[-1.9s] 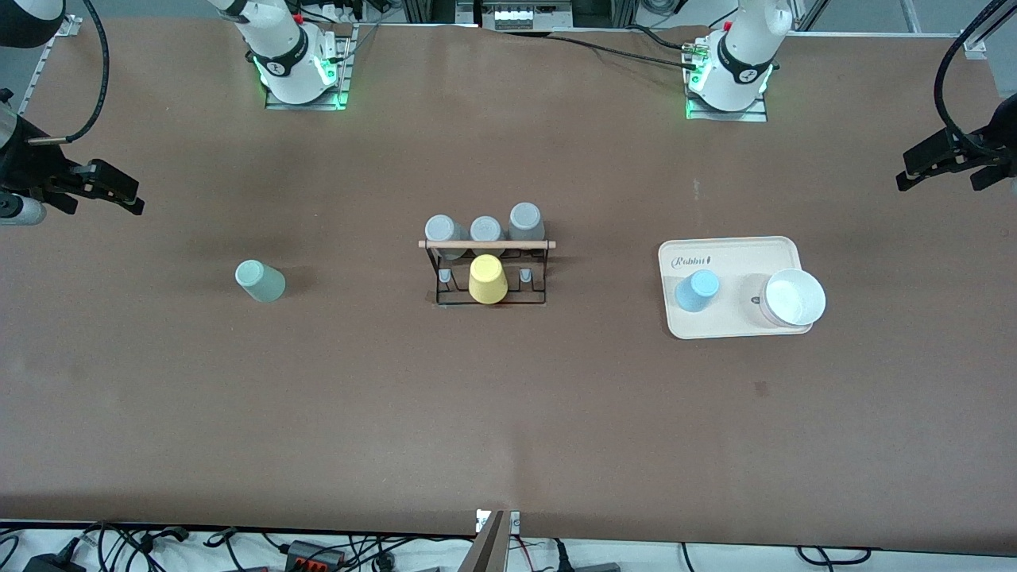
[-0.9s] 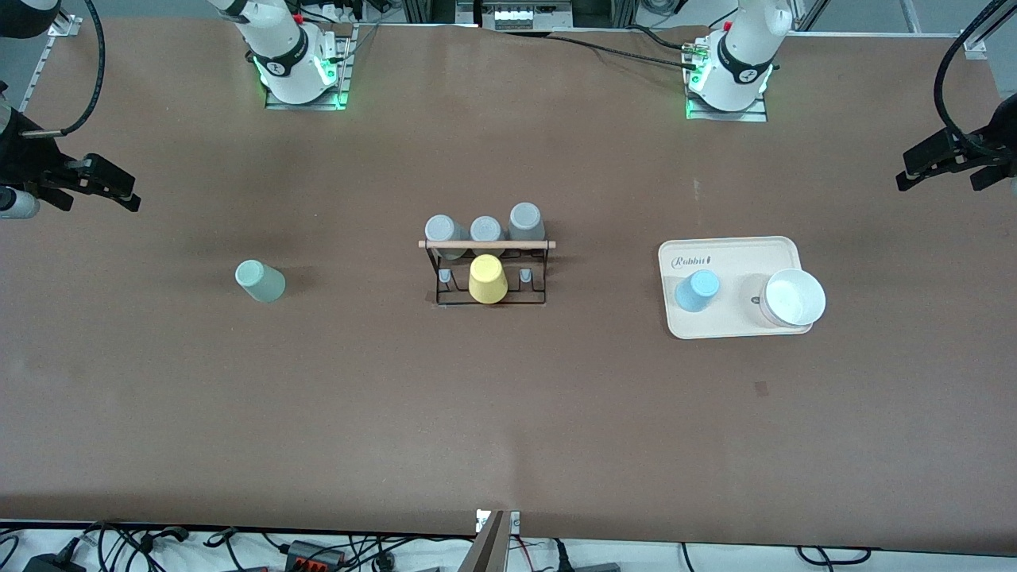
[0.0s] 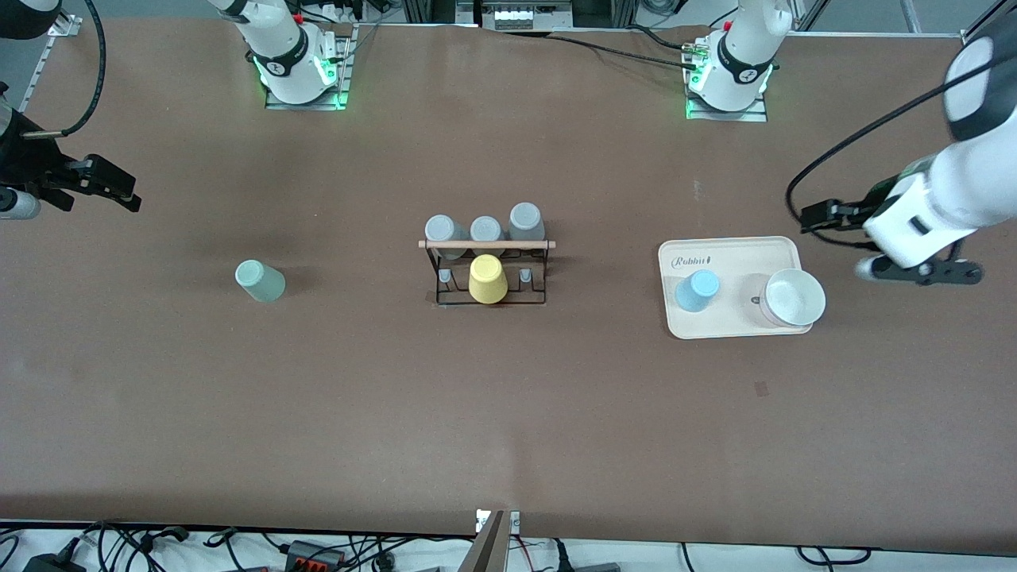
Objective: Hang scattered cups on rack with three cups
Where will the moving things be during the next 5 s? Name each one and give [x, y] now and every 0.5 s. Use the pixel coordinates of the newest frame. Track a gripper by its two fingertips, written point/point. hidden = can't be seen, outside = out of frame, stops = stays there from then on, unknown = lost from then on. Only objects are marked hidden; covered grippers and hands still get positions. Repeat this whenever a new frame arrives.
light blue cup: [698, 291] [698, 291] [698, 291] [698, 291] [697, 291] [697, 293] [701, 298] [681, 300] [612, 291] [546, 281] [530, 276]
robot's left gripper: [807, 227]/[867, 229] [744, 261]/[795, 261] [701, 278]/[746, 273] [683, 278]/[724, 273] [674, 284]/[714, 280] [679, 286]/[715, 282] [687, 291]/[716, 287] [683, 295]/[715, 288] [596, 279]/[629, 269] [529, 273]/[559, 260] [513, 263]/[543, 250]

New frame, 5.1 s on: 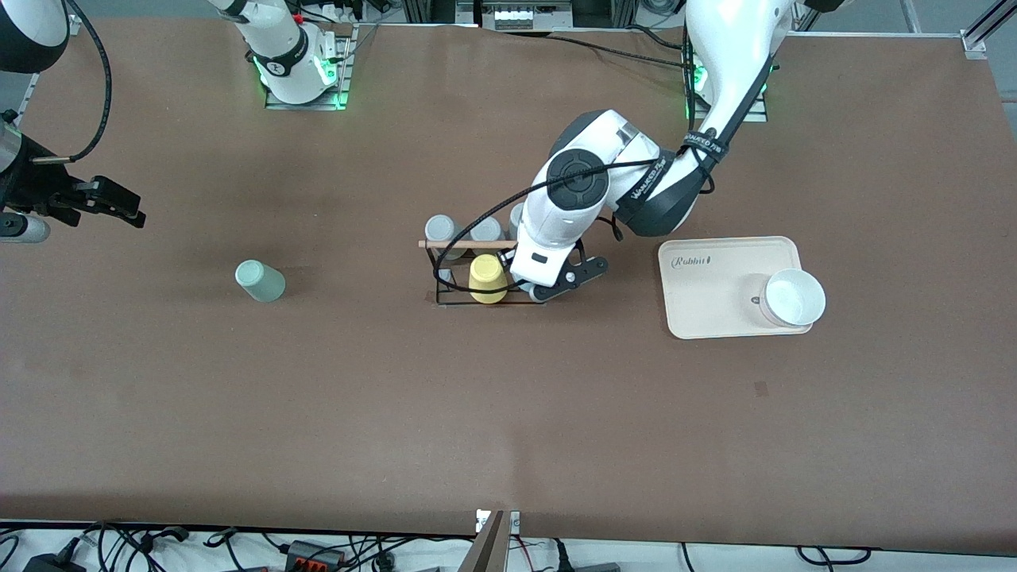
robot's left gripper: [514, 265]/[543, 251] [512, 270]/[541, 257] [507, 272]/[536, 259] [504, 275]/[537, 260] [505, 274]/[540, 258] [521, 277]/[558, 259] [641, 297]/[687, 268] [790, 281]/[847, 264] [840, 236]/[905, 234] [874, 211]/[943, 208] [886, 213]/[955, 209]
robot's right gripper: [80, 221]/[140, 222] [79, 221]/[139, 222] [78, 221]/[137, 223] [78, 221]/[137, 223] [77, 221]/[137, 223] [101, 238]/[158, 239] [131, 253]/[184, 254] [162, 266]/[212, 266] [202, 270]/[248, 268] [224, 275]/[266, 274] [229, 276]/[271, 275]

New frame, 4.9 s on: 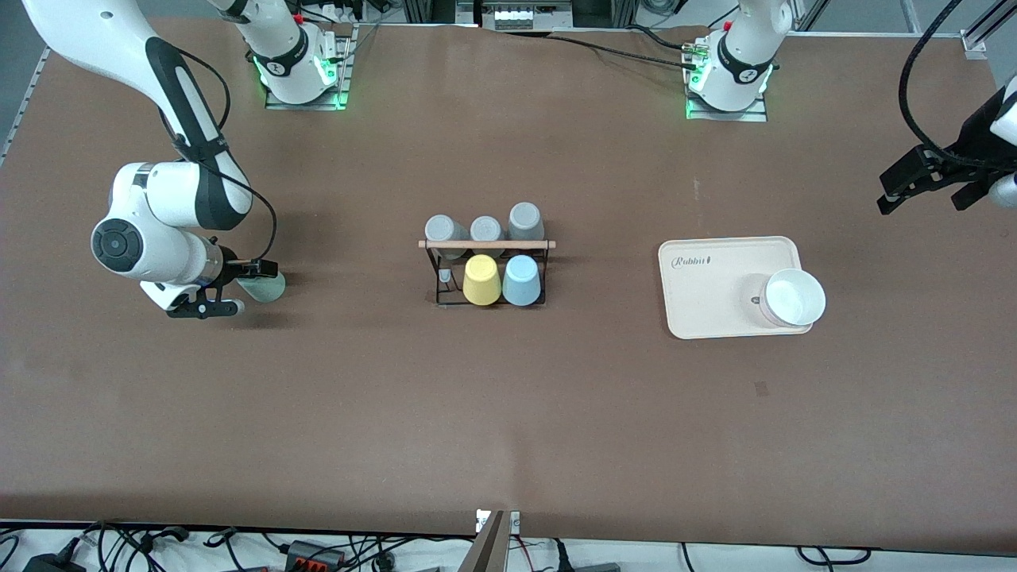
mint green cup: [261, 281] [261, 281] [258, 283] [274, 290] [383, 276] [424, 272] [436, 275] [442, 279] stops
robot's left gripper: [884, 209]/[953, 205] [900, 212]/[968, 207] [898, 202]/[967, 197] [914, 173]/[987, 168] [914, 177]/[986, 171] [908, 182]/[980, 177] [900, 187]/[970, 183] [899, 187]/[970, 183] stops
robot's right gripper: [229, 274]/[270, 273] [230, 279]/[272, 278] [237, 281]/[266, 280] [244, 287]/[277, 283] [364, 262]/[398, 267] [407, 259]/[438, 267] [417, 264]/[449, 272] [421, 272]/[452, 280] [425, 274]/[455, 282] [422, 275]/[465, 289] [382, 288]/[427, 306]

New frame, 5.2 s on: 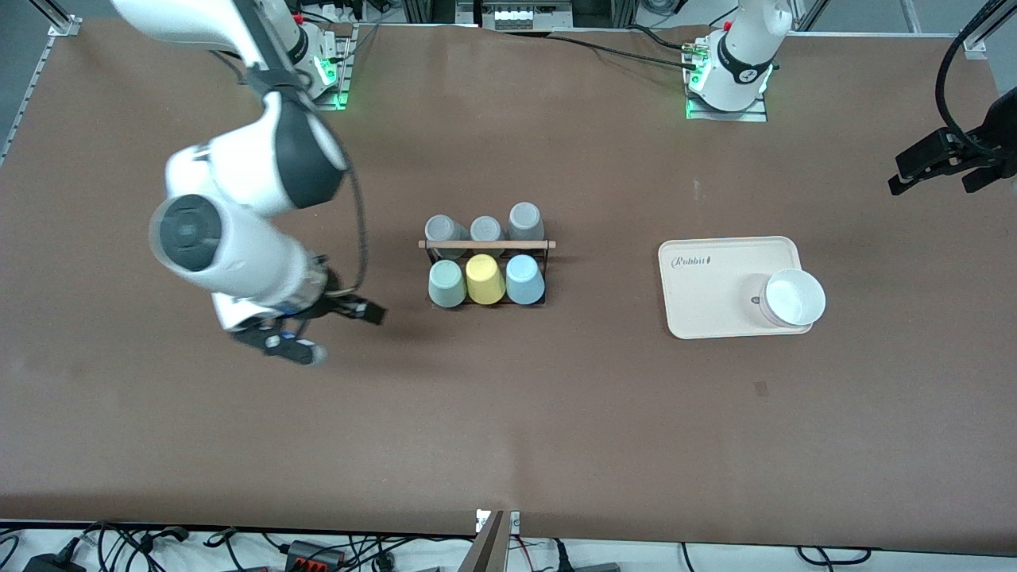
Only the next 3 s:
robot's right gripper: [328, 301]/[375, 318] [180, 311]/[233, 319] [47, 295]/[111, 295] [49, 272]/[114, 272] [71, 244]/[132, 245] [70, 228]/[132, 229] [69, 216]/[132, 216]

